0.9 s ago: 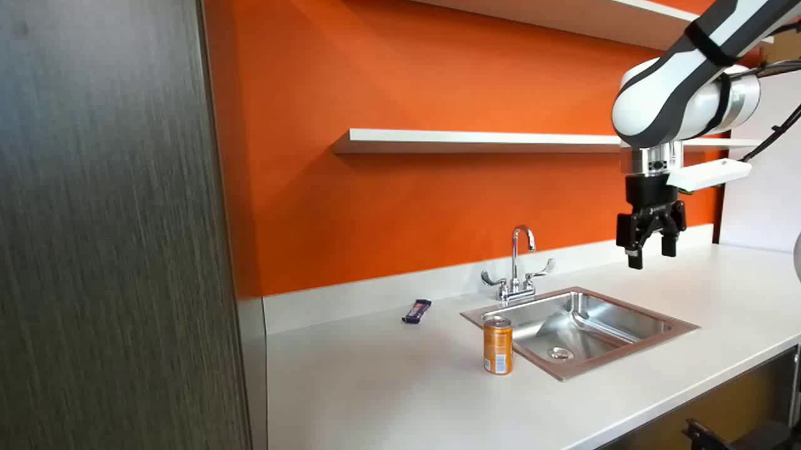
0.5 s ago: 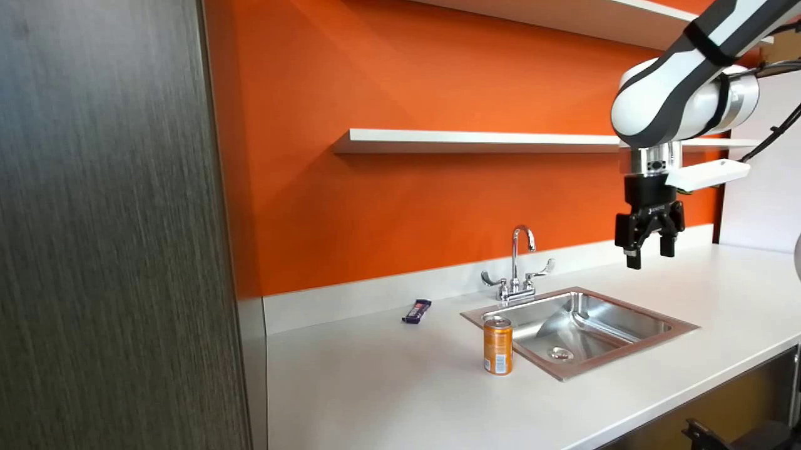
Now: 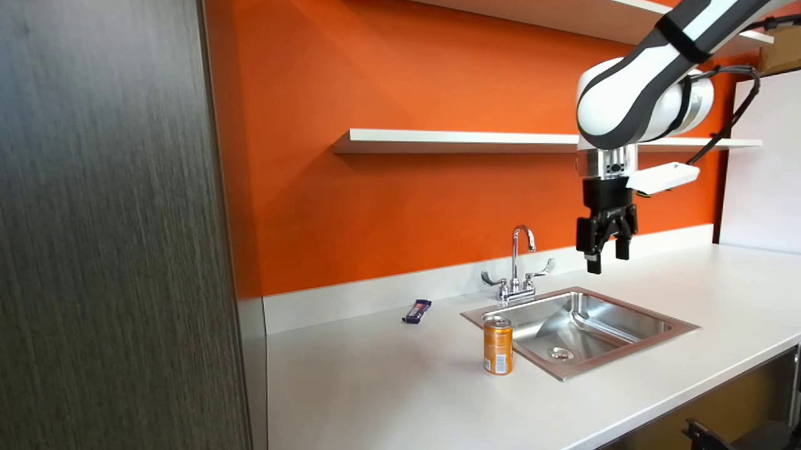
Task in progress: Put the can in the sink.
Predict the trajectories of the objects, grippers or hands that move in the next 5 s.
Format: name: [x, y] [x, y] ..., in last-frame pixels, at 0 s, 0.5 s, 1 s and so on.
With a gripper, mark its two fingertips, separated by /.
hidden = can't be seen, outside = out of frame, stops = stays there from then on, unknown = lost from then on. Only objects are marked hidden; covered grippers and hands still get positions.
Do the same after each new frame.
orange soda can: [498, 346] [498, 346] [498, 346] [498, 346] [498, 346] [498, 346] [498, 346] [501, 345] [507, 329] [522, 307] [536, 301]
gripper: [621, 258]/[598, 272] [588, 279]/[560, 292] [559, 296]/[525, 306] [537, 311]/[502, 320] [525, 318]/[490, 326] [520, 325]/[485, 333] [519, 329]/[484, 337] [513, 335]/[489, 341] [518, 324]/[494, 328] [530, 294]/[507, 297] [556, 288]/[532, 289]

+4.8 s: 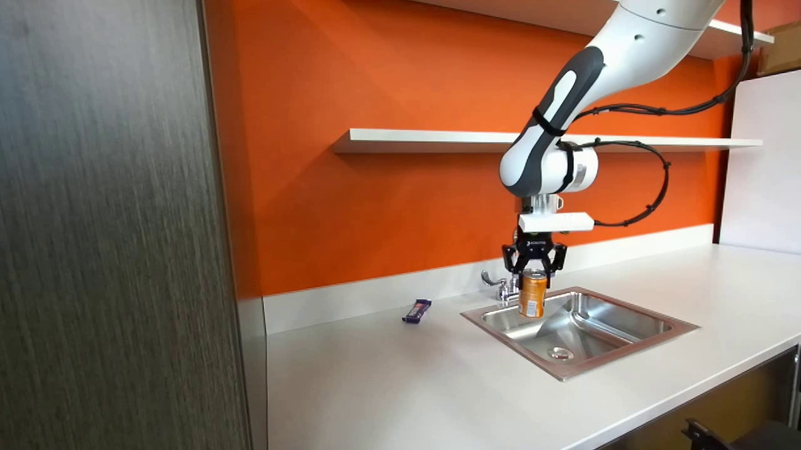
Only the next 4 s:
orange soda can: [533, 294] [541, 311] [548, 329] [554, 344] [554, 348] stops
gripper: [545, 287]/[521, 289] [565, 295]/[542, 297] [566, 322]/[543, 323] [566, 341]/[543, 342] [566, 345]/[543, 346] [570, 339]/[536, 341] [578, 313]/[544, 316] [591, 296]/[558, 303] [616, 303]/[583, 313]

